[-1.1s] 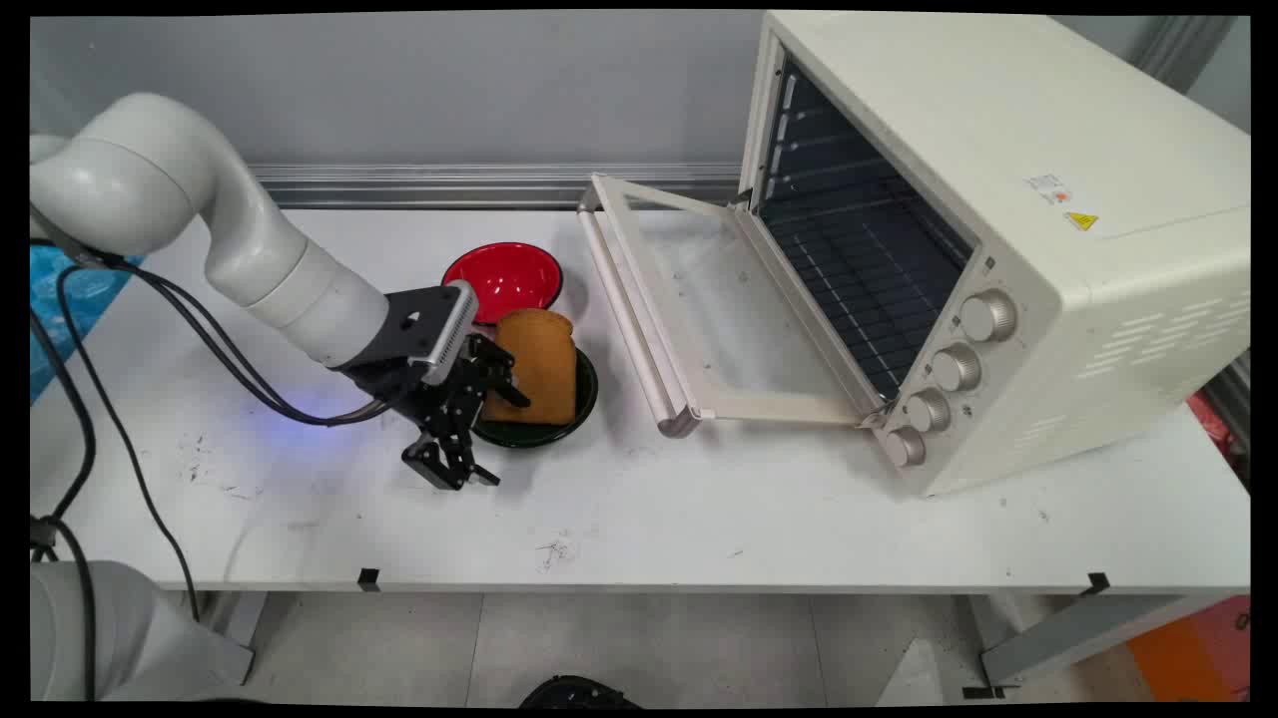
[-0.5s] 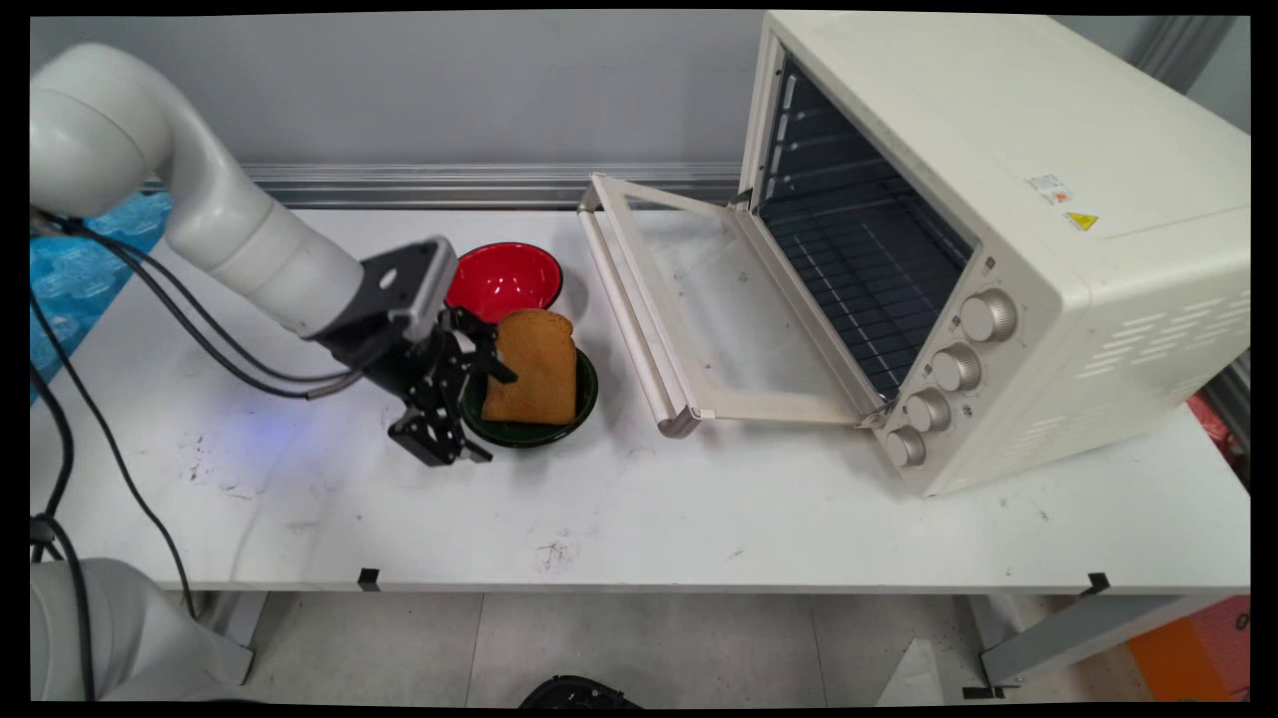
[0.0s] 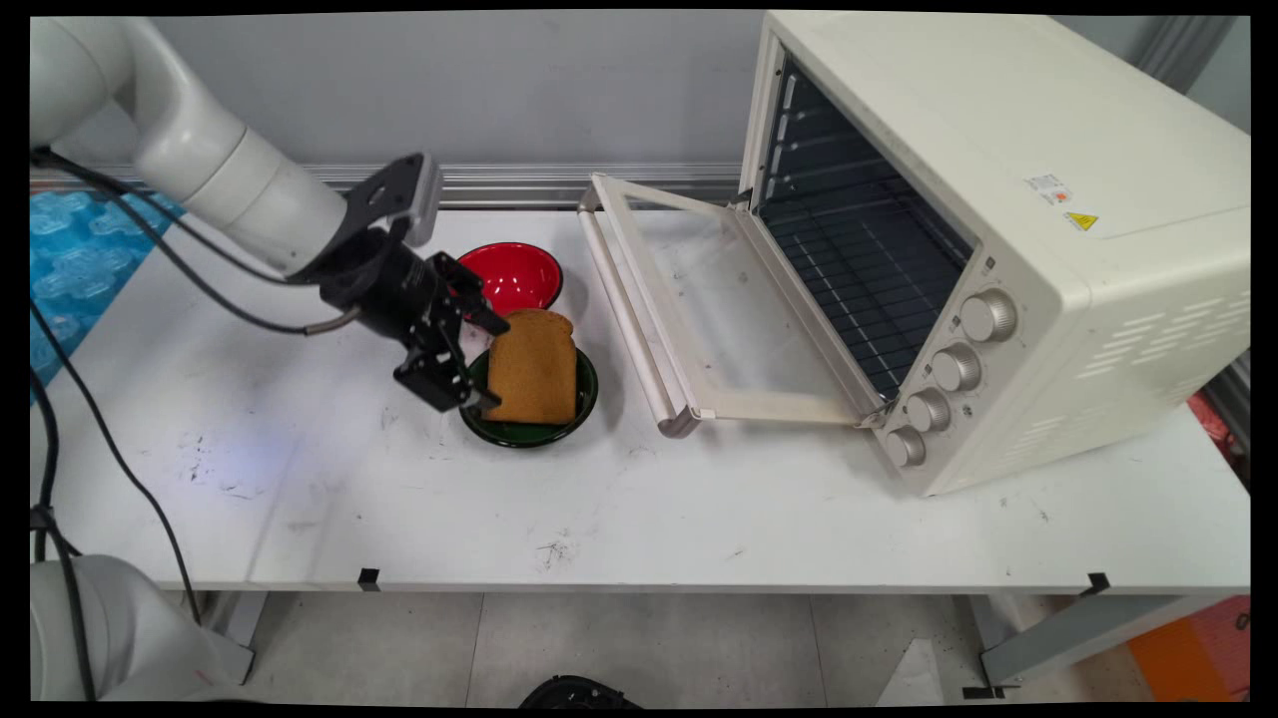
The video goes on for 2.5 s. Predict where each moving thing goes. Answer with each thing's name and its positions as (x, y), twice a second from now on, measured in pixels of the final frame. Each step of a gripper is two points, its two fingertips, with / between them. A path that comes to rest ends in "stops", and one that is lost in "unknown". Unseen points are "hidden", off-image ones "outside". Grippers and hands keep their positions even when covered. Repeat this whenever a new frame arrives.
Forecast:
black robot gripper: (507, 327)/(499, 403) (533, 306)/(537, 358) (560, 307)/(567, 345) (588, 319)/(594, 348) (615, 331)/(621, 351) (639, 323)/(647, 339)

